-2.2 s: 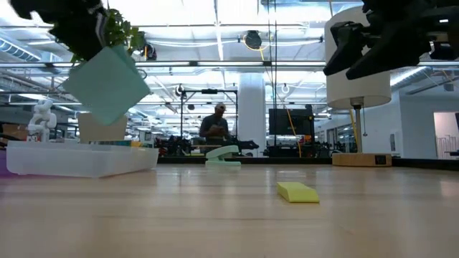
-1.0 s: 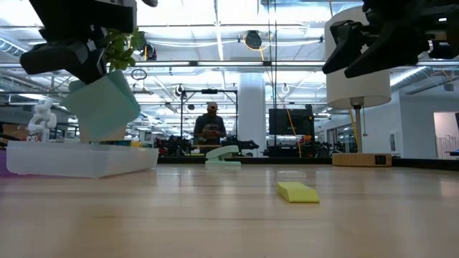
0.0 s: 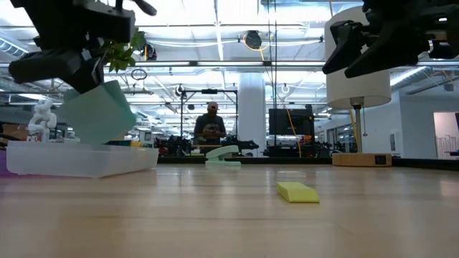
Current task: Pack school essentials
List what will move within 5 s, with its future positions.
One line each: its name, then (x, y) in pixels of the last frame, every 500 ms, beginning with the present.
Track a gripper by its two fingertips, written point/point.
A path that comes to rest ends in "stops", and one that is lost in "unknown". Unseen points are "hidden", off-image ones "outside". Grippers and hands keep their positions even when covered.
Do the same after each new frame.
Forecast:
mint green sticky note pad: (97, 115) (90, 133) (88, 138) (85, 145) (77, 161) stops
robot's left gripper: (102, 104)/(101, 104) (100, 121)/(99, 122) (97, 128)/(96, 130) (98, 129)/(90, 138) (109, 105)/(98, 118) (124, 91)/(122, 96) (164, 75)/(166, 76) (185, 61)/(189, 55) (209, 53)/(210, 47) (261, 109)/(264, 109) (290, 125)/(307, 120)
robot's right gripper: (345, 72)/(325, 70) (345, 72)/(326, 70) (345, 72)/(326, 70) (345, 72)/(326, 70) (345, 72)/(326, 70) (345, 71)/(326, 69) (337, 62)/(319, 65) (326, 77)/(300, 89) (361, 102)/(318, 117) outside/(394, 84) outside/(400, 106)

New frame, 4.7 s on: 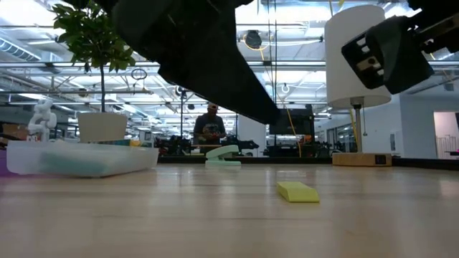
yellow eraser: (298, 192) (298, 192) (298, 192) (276, 193) (255, 193) (251, 193) (291, 192) (301, 191) (300, 186) (305, 187) (311, 189)
robot's left gripper: (271, 119)/(277, 120) (282, 136)/(304, 131) (258, 153)/(279, 149) (241, 140)/(259, 135) (237, 140)/(260, 126) (236, 171)/(262, 164) (278, 184)/(300, 184) (273, 160)/(296, 154) (279, 184)/(297, 181) (324, 158)/(341, 151) (227, 110)/(241, 96)
robot's right gripper: outside/(394, 87) (455, 77)/(379, 99) (365, 172)/(330, 172) (261, 161)/(251, 162) (318, 109)/(305, 113) (362, 102)/(348, 108) (367, 115)/(353, 119) (370, 112)/(354, 117) (365, 102)/(349, 109) (369, 107)/(353, 113) (371, 145)/(322, 143)

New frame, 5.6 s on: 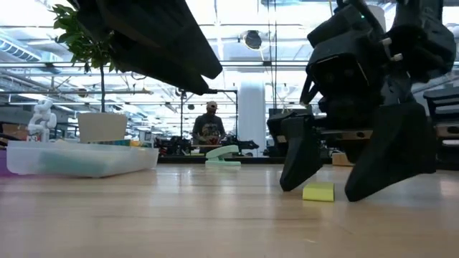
yellow eraser: (318, 191) (318, 191) (318, 191) (318, 191) (317, 191) (316, 190) (312, 190) (312, 189) (315, 176) (315, 135) (314, 79)
robot's left gripper: (208, 89)/(220, 74) (209, 87)/(222, 71) (210, 87)/(223, 72) (220, 89)/(235, 74) (233, 81)/(250, 63) (234, 80)/(251, 62) (233, 80)/(251, 62) (233, 80)/(251, 62) (233, 80)/(251, 62) (233, 87)/(256, 63) (259, 65)/(301, 20)
robot's right gripper: (355, 216)/(295, 205) (351, 229)/(314, 221) (359, 220)/(296, 204) (362, 207)/(311, 194) (348, 201)/(313, 194) (342, 206)/(305, 199) (329, 203)/(313, 200) (330, 203)/(314, 200) (328, 179)/(312, 177) (332, 129)/(316, 130) (327, 64)/(315, 64)

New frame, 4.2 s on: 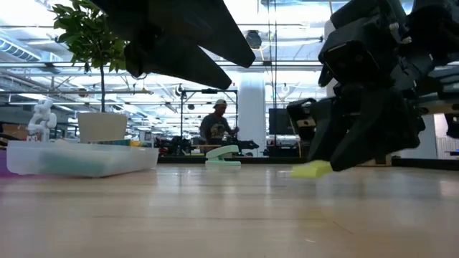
yellow eraser: (316, 168) (315, 112) (313, 57) (311, 19) (310, 8) (310, 2) (313, 4) (316, 6) (254, 28) (172, 60) (98, 92)
robot's left gripper: (233, 84)/(254, 63) (234, 81)/(265, 53) (275, 49)/(312, 5) (276, 34)/outside (287, 15)/outside (295, 9)/outside (305, 1)/outside (304, 3)/outside (251, 15)/(253, 13) (157, 63)/(158, 62) (95, 87)/(95, 87)
robot's right gripper: (329, 168)/(313, 167) (333, 107)/(318, 108) (327, 47)/(316, 45) (324, 8)/(318, 4) outside (322, 5)/(318, 1) (322, 5)/(318, 1) (330, 2)/outside outside outside/(325, 10) (354, 16)/(325, 32)

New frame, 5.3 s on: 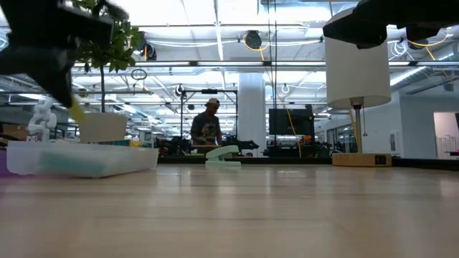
yellow eraser: (75, 109) (67, 131) (68, 140) (70, 150) stops
robot's left gripper: (71, 103)/(70, 104) (60, 127)/(58, 129) (64, 138)/(62, 141) (75, 135)/(65, 146) (86, 117)/(77, 127) (152, 89)/(153, 95) (207, 38)/(207, 38) (203, 38)/(203, 38) (171, 45)/(171, 44) (147, 48)/(147, 48) (142, 48)/(142, 47)
robot's right gripper: (354, 15)/(325, 31) (345, 20)/(320, 35) (344, 21)/(319, 35) (346, 25)/(320, 38) (346, 25)/(320, 39) (346, 22)/(320, 35) outside/(335, 9) (346, 20)/(344, 21) (342, 61)/(342, 61) (344, 64)/(343, 64) (343, 73)/(343, 73)

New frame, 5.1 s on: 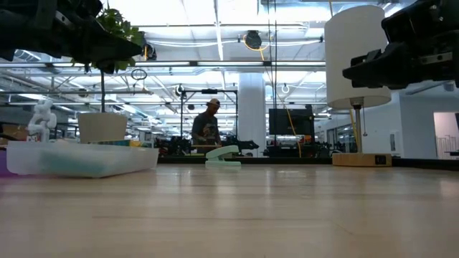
robot's left gripper: (142, 48)/(142, 48) (140, 44)/(140, 44) (126, 44)/(126, 44) (117, 41)/(117, 41) (119, 45)/(119, 45) (120, 45)/(120, 45) (119, 53)/(119, 53) (110, 40)/(110, 40) (101, 45)/(101, 45) (101, 52)/(100, 52) (97, 44)/(97, 44)
robot's right gripper: (343, 71)/(343, 71) (351, 67)/(351, 67) (356, 61)/(356, 61) (363, 52)/(363, 52) (361, 50)/(361, 50) (365, 53)/(365, 53) (366, 64)/(366, 64) stops

